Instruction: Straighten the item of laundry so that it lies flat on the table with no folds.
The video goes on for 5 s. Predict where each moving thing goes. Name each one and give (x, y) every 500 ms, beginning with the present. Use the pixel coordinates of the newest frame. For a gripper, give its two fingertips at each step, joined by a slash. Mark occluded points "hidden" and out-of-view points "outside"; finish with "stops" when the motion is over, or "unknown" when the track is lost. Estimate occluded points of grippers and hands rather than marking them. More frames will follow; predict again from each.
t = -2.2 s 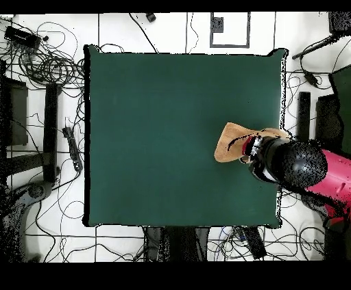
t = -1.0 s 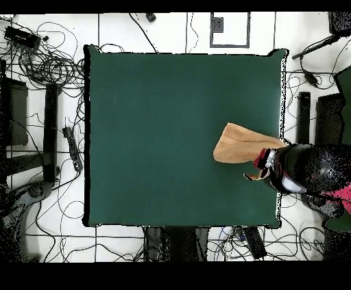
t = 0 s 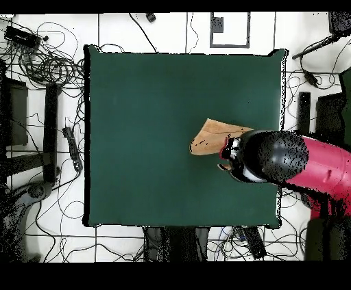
tan towel: (223, 141) (205, 140) (195, 140) (189, 139) (177, 139) (173, 140) (174, 140) (168, 140) (158, 140) stops
gripper: (238, 150)/(238, 150) (216, 146)/(216, 146) (209, 147)/(209, 147) (196, 147)/(196, 147) (182, 148)/(182, 148) (184, 148)/(184, 148) (185, 150)/(185, 150) (170, 150)/(170, 150) (163, 149)/(163, 149) stops

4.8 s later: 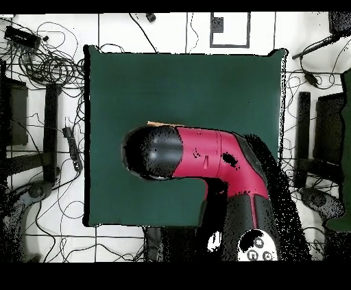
tan towel: (159, 140) (159, 140) (159, 140) (160, 139) (161, 139) (163, 139) (165, 139) stops

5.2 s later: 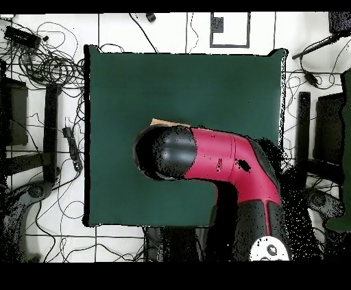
tan towel: (166, 139) (174, 135) (177, 133) stops
gripper: (167, 149)/(172, 149) (164, 148)/(178, 150) (166, 149)/(180, 150) (175, 146)/(189, 149) (195, 140)/(209, 144) (201, 140)/(214, 144) (208, 138)/(221, 142) (217, 143)/(230, 147) (228, 152)/(240, 157) (233, 156)/(246, 160) (235, 156)/(248, 161)

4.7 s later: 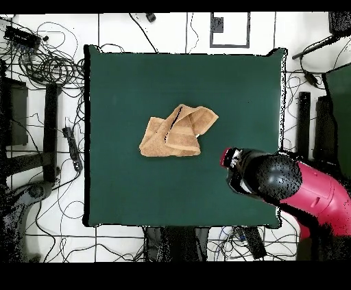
gripper: (233, 156)/(246, 160) (235, 156)/(248, 161) (239, 159)/(252, 164) (238, 162)/(252, 167) (238, 162)/(251, 168) (237, 164)/(249, 170) (230, 167)/(242, 172) (230, 170)/(242, 174) (230, 176)/(241, 180) (222, 178)/(233, 181) (225, 180)/(236, 184)

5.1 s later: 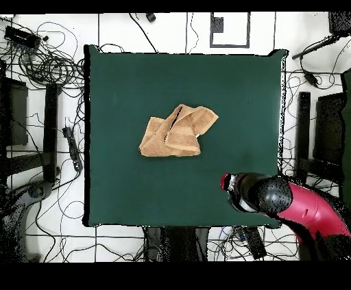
gripper: (227, 180)/(237, 184) (237, 184)/(248, 188) (245, 184)/(256, 188) (245, 183)/(256, 188) (245, 183)/(256, 187) (248, 187)/(260, 192) (249, 189)/(260, 194) (249, 186)/(260, 191) (253, 170)/(264, 175) (256, 153)/(267, 157) (264, 148)/(275, 153)

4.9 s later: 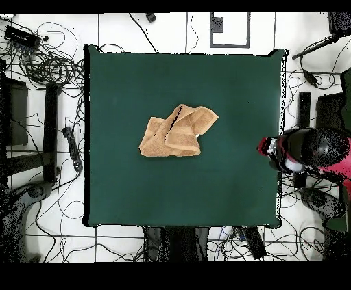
gripper: (263, 148)/(274, 153) (270, 148)/(281, 152) (266, 146)/(278, 151) (254, 141)/(266, 145) (243, 138)/(255, 141) (237, 136)/(249, 138) (229, 134)/(241, 136) (225, 133)/(237, 135) (221, 133)/(234, 135) (214, 136)/(226, 137) (203, 137)/(215, 139)

